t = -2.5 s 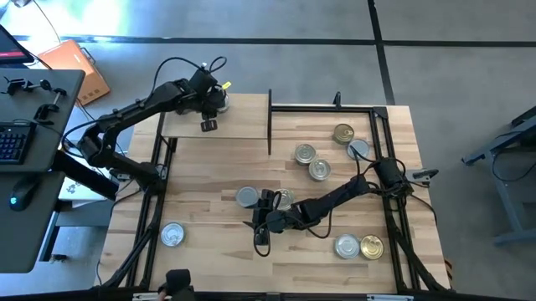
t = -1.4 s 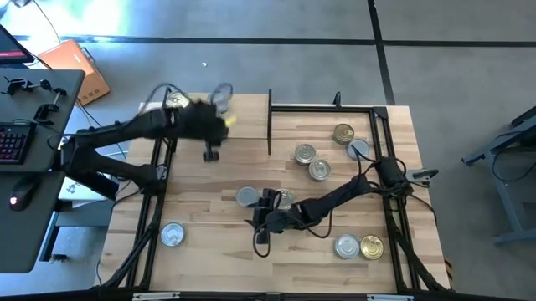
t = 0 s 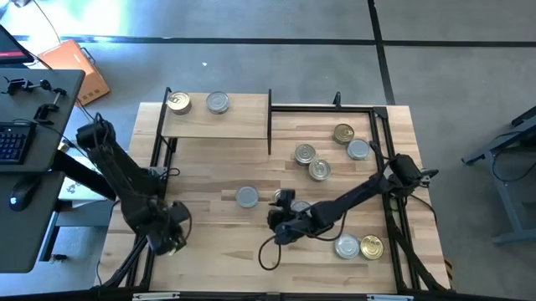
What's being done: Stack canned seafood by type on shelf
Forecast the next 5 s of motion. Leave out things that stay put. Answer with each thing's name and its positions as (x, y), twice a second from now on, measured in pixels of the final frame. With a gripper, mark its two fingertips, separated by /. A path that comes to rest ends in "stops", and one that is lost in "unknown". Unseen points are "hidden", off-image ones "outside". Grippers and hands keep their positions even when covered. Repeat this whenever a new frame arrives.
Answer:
silver can with blue label: hidden hidden (234, 217) (234, 218) (235, 217) (234, 217) (234, 216) (229, 212) (222, 207) (222, 207) (228, 210)
robot's left gripper: (177, 227)/(179, 232) (208, 218)/(208, 219) (242, 216)/(242, 217) (224, 231)/(224, 231) (220, 209)/(220, 209) (225, 222)/(225, 222) (230, 226)/(230, 226) (213, 212)/(213, 212) (221, 211)/(222, 213) (225, 208)/(225, 216) (227, 216)/(227, 216)
robot's right gripper: (268, 216)/(270, 204) (265, 216)/(267, 204) (265, 216)/(267, 204) (249, 224)/(249, 212) (248, 222)/(248, 210) (247, 227)/(246, 214) (244, 227)/(243, 215) (245, 237)/(242, 225) stops

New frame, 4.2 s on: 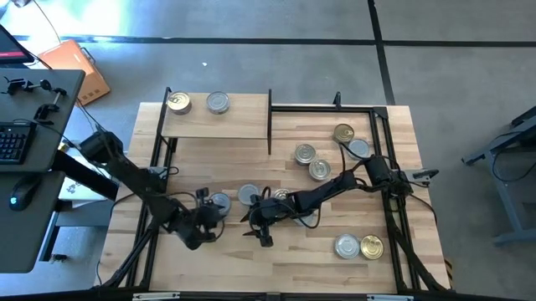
silver can with blue label: (219, 205) (225, 208) (231, 212) (234, 212) stops
robot's left gripper: (225, 208)/(226, 216) (225, 210)/(225, 214) (230, 223)/(230, 223) (234, 223)/(234, 223) (234, 221)/(234, 221) (235, 219)/(235, 219) (234, 219)/(233, 222) (236, 210)/(234, 222) (237, 212)/(236, 218) (236, 210)/(236, 216) (237, 207)/(237, 215)
robot's right gripper: (244, 235)/(241, 223) (243, 234)/(241, 222) (243, 232)/(241, 220) (242, 231)/(237, 220) (244, 220)/(239, 210) (243, 216)/(240, 210) (242, 217)/(240, 211) (241, 214)/(239, 208) (241, 215)/(239, 209) (243, 212)/(241, 199) (240, 213)/(239, 206)

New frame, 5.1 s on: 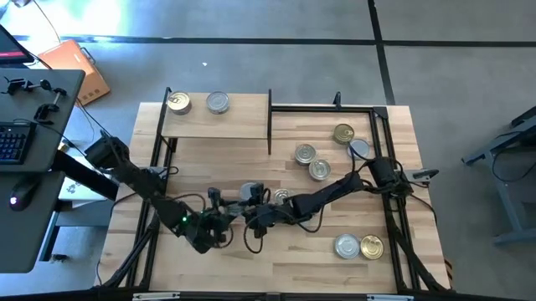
silver can with blue label: (234, 208) (234, 206) (237, 197) (243, 155) (248, 129) (247, 119) (248, 116) (249, 114) (250, 112) stops
robot's left gripper: (238, 202)/(239, 214) (243, 204)/(243, 211) (243, 196)/(243, 202) (250, 152)/(250, 158) (253, 124)/(253, 130) (254, 115)/(255, 121) (254, 109)/(255, 116) (256, 108)/(257, 121) (256, 107)/(257, 122) (251, 110)/(251, 121) (252, 114)/(252, 119)
robot's right gripper: (240, 211)/(240, 204) (242, 209)/(242, 202) (263, 200)/(265, 191) (280, 205)/(284, 198) (281, 206)/(285, 198) (280, 204)/(284, 196) stops

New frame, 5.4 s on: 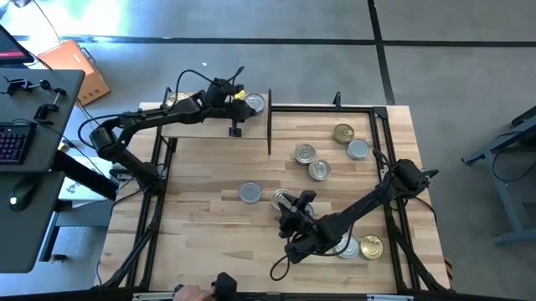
pale gold pull-tab can: (283, 199) (283, 199) (283, 199) (283, 199) (283, 199) (283, 199) (282, 199) (281, 203) stops
robot's left gripper: (254, 113)/(254, 114) (255, 109)/(255, 110) (252, 111)/(252, 117) (229, 126)/(230, 128) (239, 182)/(239, 182) (244, 206)/(244, 206) (250, 211)/(250, 211) (250, 217)/(249, 222) (268, 227)/(264, 233) (272, 219)/(268, 224) (270, 212)/(267, 218)
robot's right gripper: (279, 201)/(283, 194) (279, 201)/(283, 194) (279, 202)/(283, 194) (279, 203)/(283, 195) (277, 211)/(280, 202) (265, 214)/(265, 204) (278, 212)/(278, 204) (279, 209)/(279, 208) (280, 218)/(280, 218) (275, 216)/(275, 216) (275, 211)/(275, 211)

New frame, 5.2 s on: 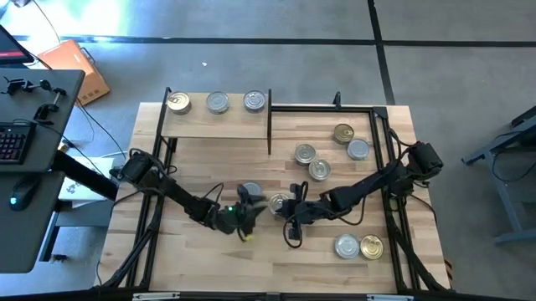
robot's left gripper: (266, 198)/(266, 206) (265, 209)/(265, 218) (271, 213)/(268, 220) (273, 206)/(269, 215) (276, 200)/(271, 210) (275, 195)/(272, 205) (275, 197)/(273, 203) (274, 202)/(272, 209) (274, 202)/(273, 210) stops
robot's right gripper: (276, 213)/(276, 212) (277, 216)/(278, 208) (277, 210)/(277, 210) (277, 206)/(277, 206) (275, 204)/(275, 204) (275, 204)/(275, 204) (275, 204)/(275, 204) (280, 218)/(279, 205) (281, 214)/(279, 200) (278, 212)/(278, 203) (277, 218)/(278, 209)

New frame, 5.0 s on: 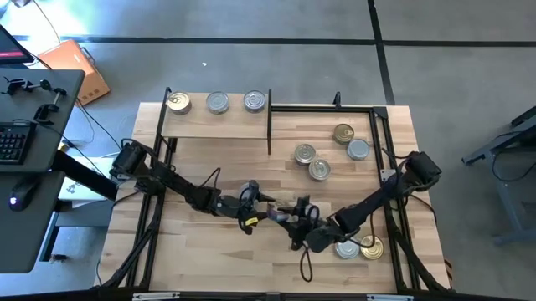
pale gold pull-tab can: (277, 211) (253, 184) (230, 157) (206, 130) (197, 128) (189, 126) (184, 125) (183, 123) (181, 122) stops
robot's left gripper: (276, 202)/(273, 214) (271, 208)/(270, 217) (233, 159)/(236, 167) (201, 127)/(205, 136) (185, 126)/(188, 134) (178, 125)/(181, 134) (177, 128)/(181, 141) (176, 128)/(181, 141) (176, 125)/(181, 135) (176, 122)/(180, 131) (180, 125)/(185, 135)
robot's right gripper: (277, 218)/(278, 209) (274, 221)/(276, 210) (279, 218)/(285, 200) stops

